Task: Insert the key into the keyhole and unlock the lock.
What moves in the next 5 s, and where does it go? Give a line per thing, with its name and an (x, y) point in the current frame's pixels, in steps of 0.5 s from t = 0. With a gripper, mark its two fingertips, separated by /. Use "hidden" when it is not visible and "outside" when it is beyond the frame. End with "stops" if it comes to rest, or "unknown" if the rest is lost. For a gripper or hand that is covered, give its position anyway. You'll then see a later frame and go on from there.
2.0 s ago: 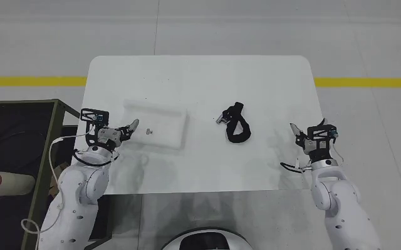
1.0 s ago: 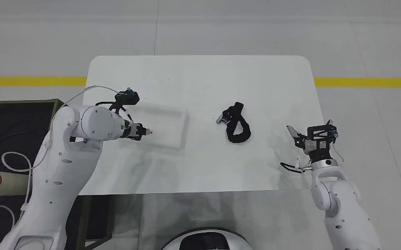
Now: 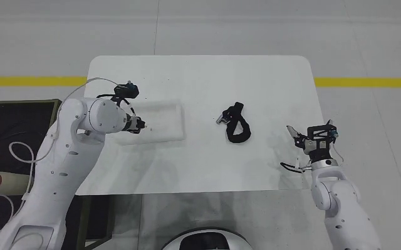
small silver key: (147, 128) (148, 109) (147, 116) stops
black chain lock: (236, 123) (236, 123) (236, 123) (236, 123) (236, 123) (242, 131) (242, 132) (242, 132) (242, 132) (243, 133) (236, 138)
robot's left gripper: (142, 126)/(143, 126) (144, 108)/(145, 108) (142, 117)/(142, 117) stops
robot's right gripper: (286, 127)/(327, 121) (286, 127)/(327, 121) (283, 129)/(323, 123) (229, 132)/(258, 110) (238, 117)/(239, 116) (251, 132)/(251, 131) (245, 138)/(264, 128) (226, 143)/(252, 113) (236, 143)/(248, 122) (242, 133)/(245, 129) (239, 131)/(240, 130)

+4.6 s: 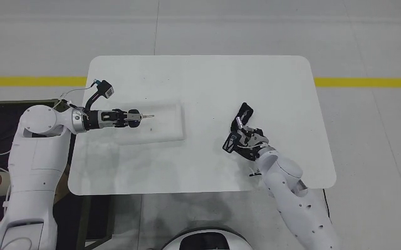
small silver key: (147, 116) (147, 116) (147, 116) (147, 116) (147, 116) (145, 112) (148, 109) (157, 110) (172, 120) (180, 125) (181, 125)
black chain lock: (244, 133) (234, 139) (226, 142) (228, 138) (228, 138) (226, 138) (222, 131) (211, 133) (207, 139) (206, 142) (204, 141)
robot's left gripper: (142, 117)/(142, 117) (142, 117)/(142, 117) (142, 117)/(142, 117) (142, 117)/(142, 117) (142, 117)/(142, 117) (137, 113)/(136, 113) (141, 111)/(140, 111) (151, 109)/(151, 109) (164, 119)/(164, 118) (173, 125)/(173, 125) (175, 127)/(175, 127)
robot's right gripper: (245, 130)/(246, 129) (234, 135)/(236, 133) (233, 138)/(235, 137) (236, 129)/(237, 128) (236, 129)/(237, 128) (229, 129)/(231, 128) (229, 117)/(229, 117) (215, 114)/(213, 114) (208, 117)/(206, 118) (203, 126)/(203, 126) (203, 126)/(203, 127)

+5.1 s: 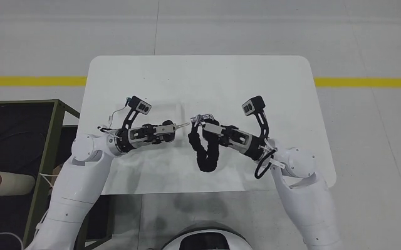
small silver key: (182, 126) (182, 126) (183, 126) (183, 126) (183, 128) (183, 131) (182, 133) (185, 134) (189, 134) (189, 135) (200, 126)
black chain lock: (204, 141) (204, 142) (204, 143) (203, 144) (202, 148) (202, 150) (201, 153) (203, 154) (207, 153) (206, 150) (211, 140)
robot's left gripper: (176, 128)/(175, 127) (177, 127)/(177, 127) (179, 128)/(179, 128) (179, 128)/(179, 128) (179, 129)/(179, 129) (178, 131)/(178, 131) (178, 133)/(178, 133) (180, 137)/(180, 137) (187, 138)/(187, 138) (190, 135)/(190, 136) (183, 132)/(187, 146)
robot's right gripper: (203, 127)/(202, 127) (202, 128)/(201, 129) (201, 129)/(201, 129) (201, 130)/(200, 131) (198, 135)/(198, 136) (196, 139)/(196, 139) (195, 142)/(195, 142) (198, 142)/(198, 142) (203, 138)/(203, 138) (206, 135)/(206, 135) (203, 128)/(203, 129)

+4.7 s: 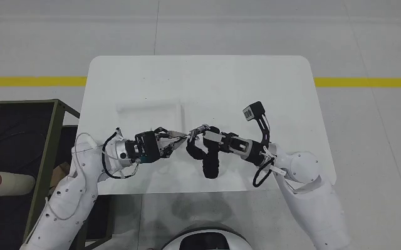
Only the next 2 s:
small silver key: (188, 136) (208, 120) (229, 124) stops
black chain lock: (205, 149) (216, 135) (241, 131) stops
robot's left gripper: (187, 136)/(187, 137) (178, 123)/(187, 156) (174, 118)/(186, 163) stops
robot's right gripper: (203, 135)/(203, 135) (219, 119)/(220, 119) (236, 122)/(238, 121) (239, 117)/(241, 115) (237, 118)/(261, 108)

